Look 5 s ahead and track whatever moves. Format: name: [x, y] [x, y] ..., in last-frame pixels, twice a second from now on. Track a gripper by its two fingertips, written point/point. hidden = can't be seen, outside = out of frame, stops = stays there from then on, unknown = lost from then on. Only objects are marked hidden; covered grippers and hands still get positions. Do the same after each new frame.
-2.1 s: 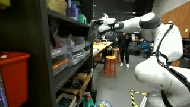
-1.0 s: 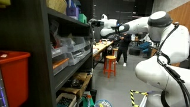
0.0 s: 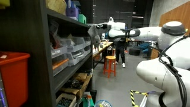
grey plush toy: [94, 36] [93, 33] [92, 34] [89, 37] [89, 38] [89, 39] [89, 39] [88, 39] [88, 39] [87, 39] [86, 40]
gripper: [94, 26]/[94, 26] [94, 23]/[94, 24] [92, 22]/[92, 22] [89, 24]/[88, 24] [88, 24]/[88, 24] [89, 27]/[89, 28] [89, 26]/[89, 26] [88, 26]/[88, 27] [88, 25]/[87, 26] [87, 26]/[86, 27] [86, 26]/[86, 26]

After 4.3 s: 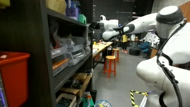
grey plush toy: [87, 39] [86, 40] [86, 41] [85, 41] [84, 42] [88, 41] [93, 34] [91, 34] [88, 36] stops
gripper: [87, 26]/[87, 26] [86, 26]/[86, 27] [85, 25]/[85, 25] [84, 27]/[84, 28] [82, 29]/[82, 29] [87, 29]/[87, 29] [91, 25]/[91, 25] [91, 21]/[91, 22] [88, 23]/[88, 23] [87, 23]/[86, 23] [85, 22]/[85, 22]

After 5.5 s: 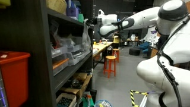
grey plush toy: [86, 36] [86, 36] [87, 35] [90, 33] [93, 32] [91, 37] [89, 39] [89, 39] [89, 39] [88, 40] [87, 40]
gripper: [84, 22]/[84, 22] [84, 22]/[83, 22] [84, 22]/[84, 22] [89, 19]/[88, 19] [94, 19]/[93, 19] [92, 24]/[91, 24] [90, 26]/[90, 26] [90, 26]/[90, 26] [89, 26]/[89, 26] [88, 26]/[88, 26] [87, 27]/[87, 27]

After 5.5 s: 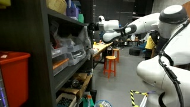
grey plush toy: [85, 41] [89, 38] [93, 34] [93, 33] [89, 36] [88, 36] [87, 36] [86, 36] [87, 37] [92, 32] [92, 32]
gripper: [84, 27]/[84, 28] [85, 27]/[85, 27] [91, 24]/[91, 24] [94, 22]/[94, 22] [89, 23]/[89, 23] [86, 23]/[86, 23] [85, 22]/[84, 22] [84, 22]/[84, 22] [85, 22]/[85, 22] [90, 20]/[89, 20] [94, 18]/[94, 18]

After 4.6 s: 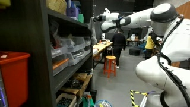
grey plush toy: [93, 30] [92, 33] [92, 35] [90, 36] [90, 36] [88, 36] [88, 37] [90, 28] [93, 19] [94, 13] [92, 17]
gripper: [91, 19]/[91, 19] [94, 18]/[94, 19] [90, 22]/[90, 22] [88, 23]/[88, 24] [87, 23]/[86, 23] [85, 23]/[85, 23] [86, 23]/[86, 23] [90, 20]/[90, 20] [95, 7]/[94, 7] outside outside

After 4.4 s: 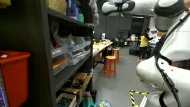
grey plush toy: [94, 12] [92, 16] [90, 20] [89, 23] [89, 25] [89, 26] [90, 26] [90, 27] [90, 32] [89, 63] [89, 98]
gripper: outside outside [89, 3]/[89, 3] [87, 8]/[86, 8] [85, 9]/[85, 9] [83, 12]/[83, 12] [84, 14]/[83, 14] [86, 13]/[84, 16] [88, 12]/[85, 18] [88, 13]/[85, 18] [88, 14]/[85, 20]

